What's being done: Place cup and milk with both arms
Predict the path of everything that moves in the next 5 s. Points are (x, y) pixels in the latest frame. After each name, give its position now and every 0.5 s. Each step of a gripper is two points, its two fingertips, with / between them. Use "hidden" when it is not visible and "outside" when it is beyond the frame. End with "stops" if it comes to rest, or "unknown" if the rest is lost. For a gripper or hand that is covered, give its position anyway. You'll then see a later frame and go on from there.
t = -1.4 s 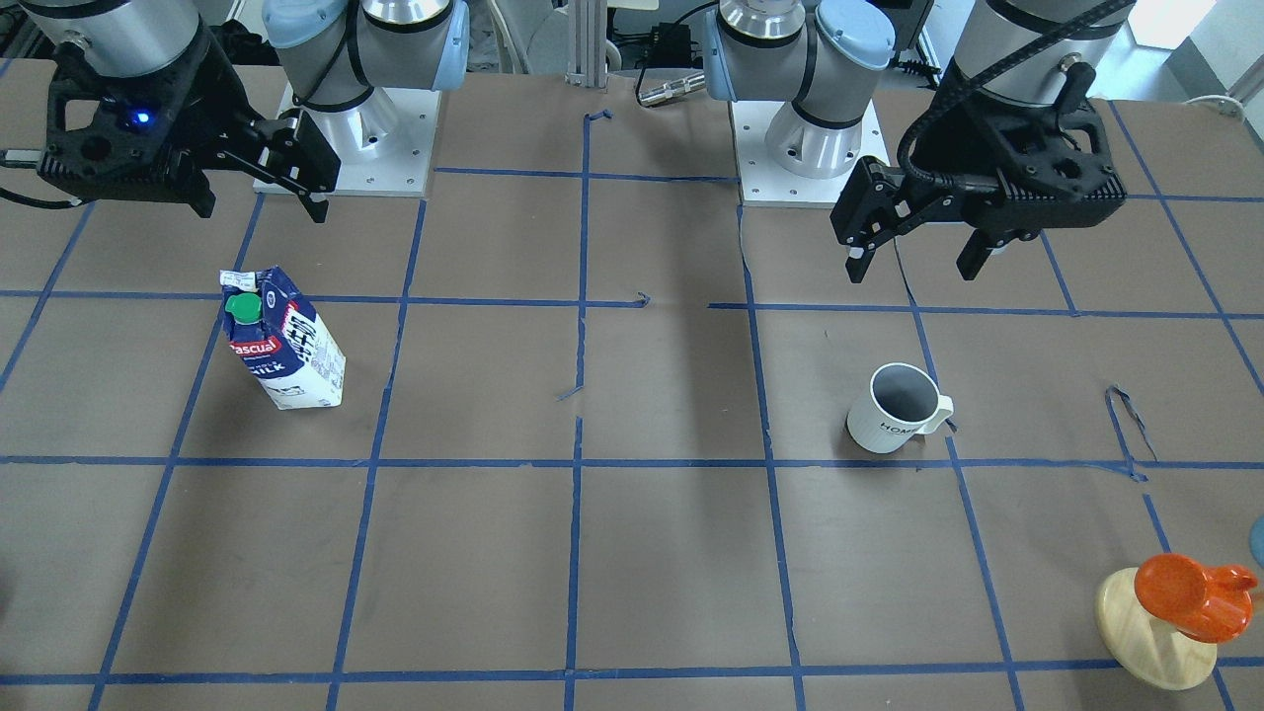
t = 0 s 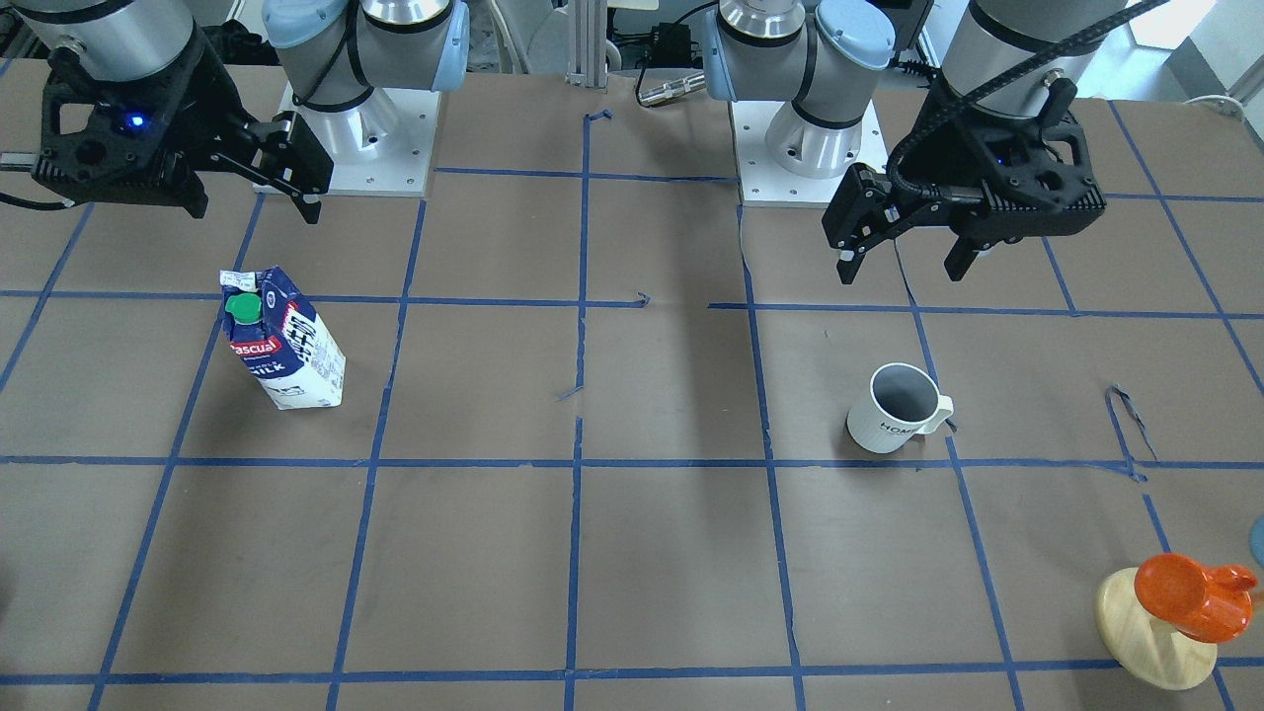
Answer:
white mug: (897, 409) (897, 409) (897, 409) (897, 409) (897, 409) (897, 409) (897, 409) (882, 415) (861, 423) (738, 483) (632, 527)
robot's left gripper: (945, 273)/(848, 277) (941, 274)/(844, 278) (936, 274)/(840, 278) (921, 278)/(829, 282) (897, 309)/(816, 311) (904, 372)/(834, 370) (895, 389)/(834, 386) (867, 399)/(859, 398) (831, 411)/(828, 411) (722, 455)/(718, 456) (598, 527)/(595, 528)
robot's right gripper: (314, 216)/(211, 210) (313, 216)/(211, 209) (313, 215)/(211, 208) (313, 215)/(212, 208) (298, 219)/(196, 213) (255, 250)/(156, 248) (275, 291)/(185, 293) (294, 308)/(210, 310) (296, 307)/(219, 309) (286, 309)/(223, 310) (267, 313)/(233, 313)

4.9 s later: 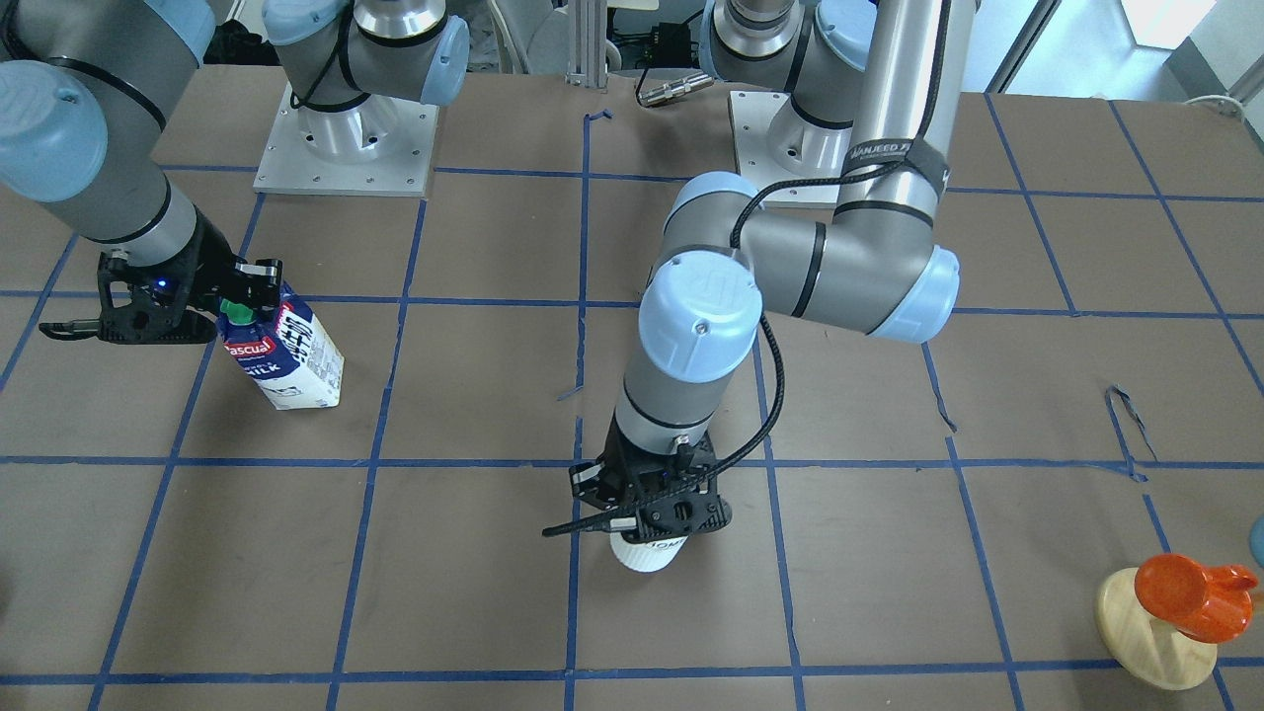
blue and white milk carton: (280, 344) (260, 351) (264, 375) (288, 412) (311, 449) (353, 477) (402, 500) (445, 520) (452, 525) stops
white mug: (650, 525) (588, 529) (561, 531) stops
robot's left gripper: (629, 509)/(626, 509) (554, 530)/(550, 531) (546, 523)/(541, 524) (579, 515)/(514, 526) (698, 453)/(605, 458) (808, 327)/(717, 323) (878, 301)/(787, 298) (903, 310)/(808, 306) (905, 298)/(810, 294) stops
robot's right gripper: (272, 312)/(232, 312) (255, 314)/(220, 314) (230, 326)/(192, 326) (241, 363)/(204, 363) (293, 411)/(255, 409) (376, 454)/(338, 451) (429, 481)/(392, 478) (449, 492)/(413, 489) (468, 496)/(416, 493) (464, 473)/(372, 469) (361, 351)/(259, 354)

